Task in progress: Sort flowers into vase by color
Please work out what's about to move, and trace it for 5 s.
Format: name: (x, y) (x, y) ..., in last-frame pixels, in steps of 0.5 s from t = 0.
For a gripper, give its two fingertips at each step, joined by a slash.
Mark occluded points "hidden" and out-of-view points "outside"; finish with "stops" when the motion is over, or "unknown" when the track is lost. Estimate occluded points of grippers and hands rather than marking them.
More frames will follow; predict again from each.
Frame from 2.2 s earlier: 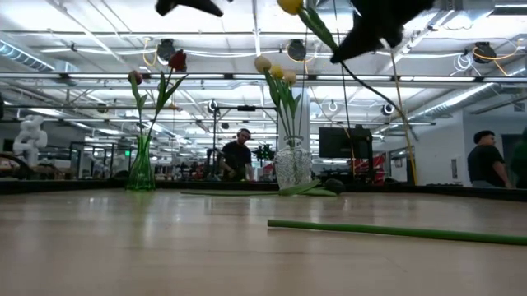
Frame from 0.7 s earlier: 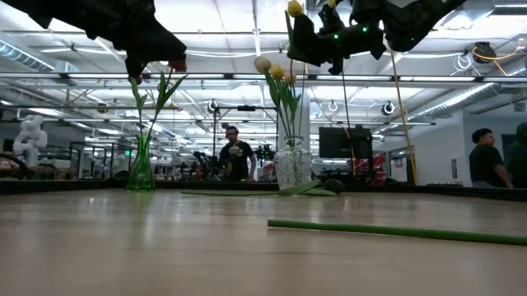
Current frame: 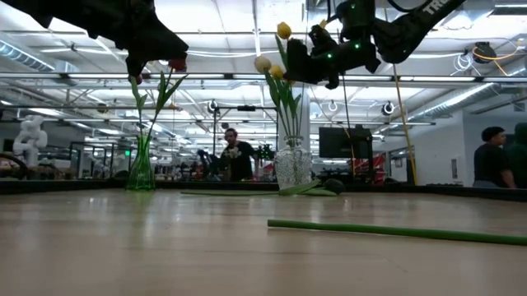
yellow tulip: (288, 90) (289, 103) (292, 111) (301, 112) stops
dark tulip: (270, 191) (270, 191) (270, 191) (270, 191) (270, 191) (270, 191) (270, 191) (270, 191) (270, 191) (270, 190) (268, 154)
robot's left gripper: (187, 55)/(188, 48) (187, 58)/(189, 51) (187, 58)/(189, 52) (187, 60)/(189, 53) (204, 61)/(207, 55) (254, 85)/(258, 82) (278, 129)/(282, 128) (272, 177)/(276, 177) (295, 190)/(299, 190) (281, 199)/(285, 200) (281, 207)/(281, 207)
robot's right gripper: (284, 77)/(284, 77) (284, 92)/(286, 93) (282, 95)/(288, 97) (302, 87)/(311, 91) (353, 94)/(361, 99) (394, 100)/(400, 103) (398, 99)/(403, 102) (398, 99)/(403, 102) (398, 99)/(403, 102) (398, 99)/(402, 102) (393, 96)/(397, 100)

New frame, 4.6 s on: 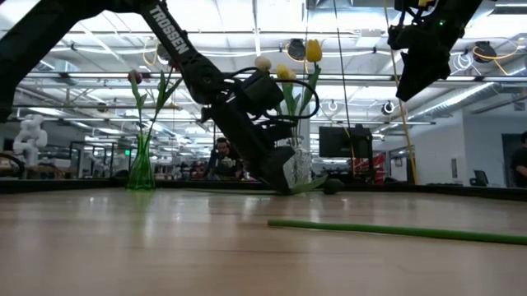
dark tulip: (270, 190) (268, 145) (266, 101) (264, 63) (263, 29) (265, 25) (266, 8) (267, 13) (267, 19) (271, 25) (275, 30)
robot's left gripper: (279, 202)/(282, 203) (283, 199)/(284, 199) (292, 105)/(292, 105) (275, 30)/(275, 30) (274, 6)/(274, 6) (273, 5)/(273, 5) outside outside outside (275, 2)/outside (278, 14)/outside
robot's right gripper: (398, 98)/(402, 102) (392, 95)/(396, 99) (396, 98)/(401, 101) (414, 78)/(417, 87) (380, 26)/(377, 45) outside/(328, 16) outside outside outside outside outside

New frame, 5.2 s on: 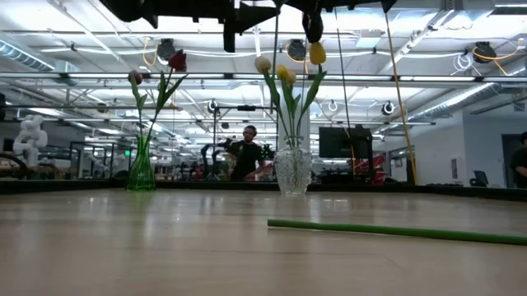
dark tulip: (277, 33) (277, 35) (278, 35) (270, 15) (222, 6) (177, 15) (158, 42) (152, 67) (151, 77) (149, 97) (147, 110)
robot's left gripper: (281, 10)/outside (283, 12)/outside (286, 8)/(286, 7) outside outside (184, 10)/(184, 10) (161, 31)/(162, 31) (153, 53)/(153, 53) (154, 59)/(154, 59) (155, 80)/(155, 80) (148, 106)/(148, 106)
robot's right gripper: outside outside outside outside/(278, 2) outside (368, 61)/(371, 67) (362, 103)/(366, 109) (348, 87)/(351, 94) stops

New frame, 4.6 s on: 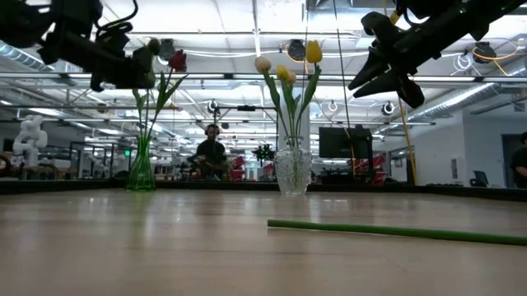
dark tulip: (148, 102) (146, 112) (144, 122) (146, 120) (149, 118) stops
robot's left gripper: (153, 84)/(153, 84) (147, 109)/(147, 109) (146, 109)/(148, 108) (145, 109)/(153, 107) (137, 101)/(147, 98) (144, 74)/(150, 64) (194, 41)/(196, 29) (282, 18)/(284, 2) outside outside (449, 54)/(480, 30)
robot's right gripper: (348, 89)/(352, 96) (348, 89)/(352, 96) (348, 89)/(352, 96) (348, 90)/(352, 96) (344, 103)/(349, 109) (376, 115)/(380, 120) (404, 91)/(407, 97) (422, 94)/(424, 100) (434, 91)/(434, 98) (453, 95)/(453, 102) (459, 93)/(459, 100)

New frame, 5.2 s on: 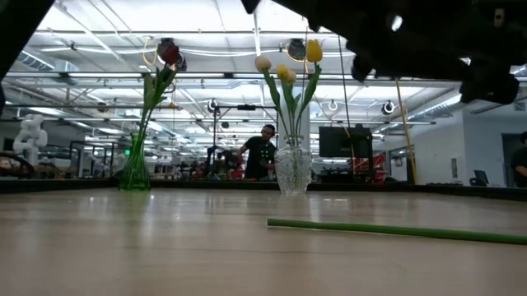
dark tulip: (469, 237) (469, 237) (469, 237) (490, 276) (488, 272) (479, 249) (435, 115) hidden (202, 2) (170, 10) (129, 20)
robot's left gripper: (473, 72)/(508, 48) outside outside outside outside outside (477, 123)/(478, 123) outside outside outside (125, 0)/(125, 0)
robot's right gripper: (464, 96)/(464, 103) (461, 95)/(463, 102) (454, 90)/(457, 98) (451, 91)/(454, 99) (451, 91)/(454, 99) (444, 87)/(448, 95) (450, 91)/(452, 98) (452, 92)/(451, 98) (414, 97)/(413, 102) (379, 109)/(379, 114) (359, 127)/(360, 132)

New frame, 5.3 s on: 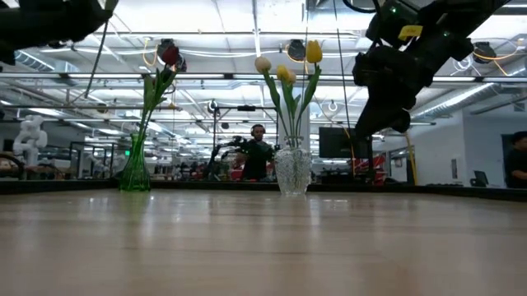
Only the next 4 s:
dark tulip: (105, 26) (113, 37) (121, 47) (129, 58) (144, 65) (150, 72) (155, 79) (159, 84) (162, 87)
robot's left gripper: (113, 12)/(113, 12) (120, 33)/(120, 33) (123, 36)/(123, 36) (137, 51)/(137, 51) (149, 52)/(149, 52) (156, 58)/(156, 58) (165, 65)/(165, 65) (167, 71)/(167, 71) (170, 77)/(170, 77)
robot's right gripper: (355, 134)/(356, 138) (343, 124)/(345, 129) stops

